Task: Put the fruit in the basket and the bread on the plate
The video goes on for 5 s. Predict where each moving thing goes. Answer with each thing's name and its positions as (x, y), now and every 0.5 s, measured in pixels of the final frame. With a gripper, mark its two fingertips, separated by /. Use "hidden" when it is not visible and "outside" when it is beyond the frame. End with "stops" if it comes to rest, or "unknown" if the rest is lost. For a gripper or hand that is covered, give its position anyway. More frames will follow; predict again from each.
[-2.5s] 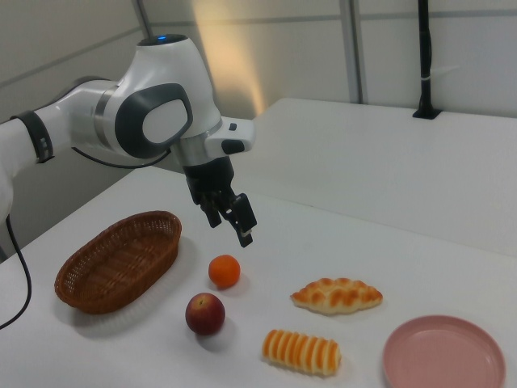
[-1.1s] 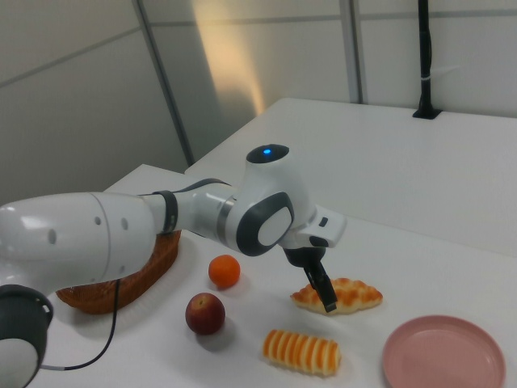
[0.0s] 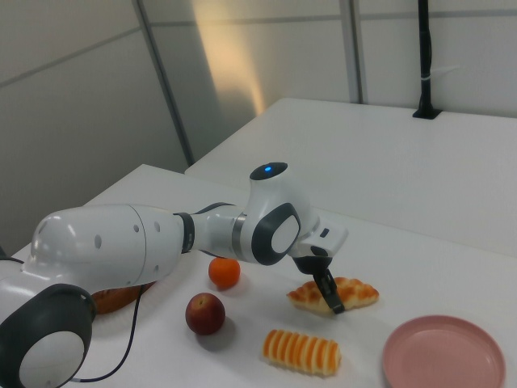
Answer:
golden croissant: (334, 295) (376, 279) (405, 280) (414, 305) (421, 324) stops
red apple: (205, 314) (205, 314) (205, 314) (205, 314) (205, 314) (205, 314) (205, 314) (205, 314) (206, 315) (207, 311) (205, 294)
pink plate: (444, 359) (444, 359) (443, 357) (439, 353) (435, 350) stops
gripper: (341, 311)/(335, 296) (377, 294)/(375, 288) (428, 313)/(427, 305) (426, 338)/(424, 322) (423, 339)/(416, 300) (312, 280)/(294, 253) (248, 276)/(225, 261) (209, 287)/(184, 275) (212, 310)/(186, 298) (226, 326)/(201, 315) (227, 312)/(205, 302)

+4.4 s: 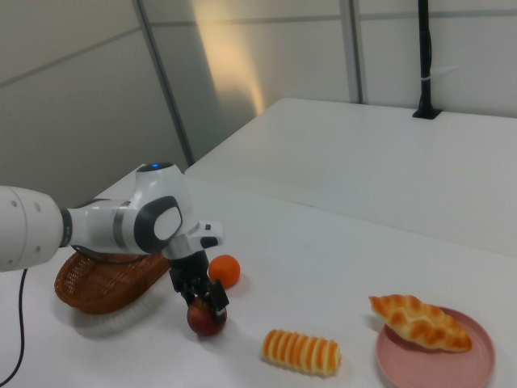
red apple: (207, 315) (206, 298) (179, 284) (134, 273) (97, 264) (105, 268) (113, 272) (120, 276) (120, 276) (120, 276) hidden
ridged bread roll: (301, 352) (301, 352) (301, 352) (301, 352) (301, 352) (301, 352) (301, 352) (301, 352) (301, 352) (301, 352) (338, 341)
gripper: (222, 321)/(196, 310) (227, 322)/(205, 312) (192, 258)/(171, 248) (127, 259)/(108, 251) (112, 269)/(95, 263) (120, 254)/(107, 244) (216, 239)/(210, 218) (266, 288)/(266, 260) (289, 337)/(293, 303) (288, 361)/(292, 326) (308, 371)/(310, 347)

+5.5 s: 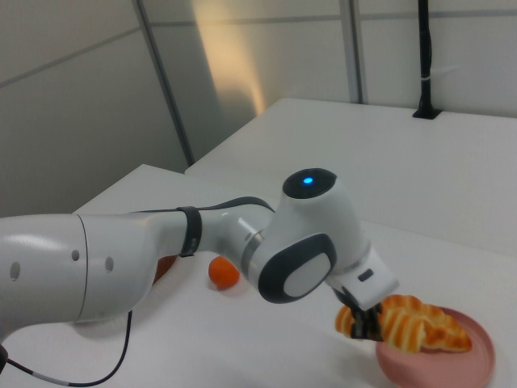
ridged bread roll: (380, 327) (405, 338) (424, 347) (425, 352) (426, 358) stops
orange: (225, 271) (225, 271) (225, 271) (225, 271) (225, 271) (225, 270) (225, 270) (225, 269) (203, 249) (175, 227) (166, 235)
gripper: (378, 338)/(380, 325) (428, 373)/(430, 359) (422, 364)/(423, 325) (398, 344)/(395, 302) (287, 276)/(279, 248) (230, 273)/(222, 251) (227, 274)/(220, 253) (234, 284)/(227, 265) (233, 259)/(226, 241) (174, 236)/(167, 220) (157, 235)/(148, 218)

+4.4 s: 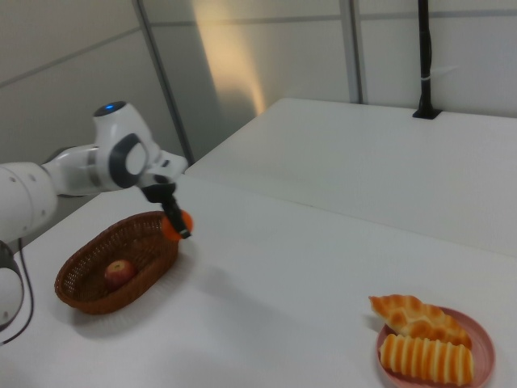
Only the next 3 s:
orange: (177, 225) (168, 233) (159, 242) (149, 251) stops
gripper: (187, 236)/(180, 220) (156, 235)/(147, 218) (154, 235)/(144, 220) (187, 224)/(168, 210) (255, 237)/(227, 222) (266, 240)/(237, 225) (267, 230)/(237, 215)

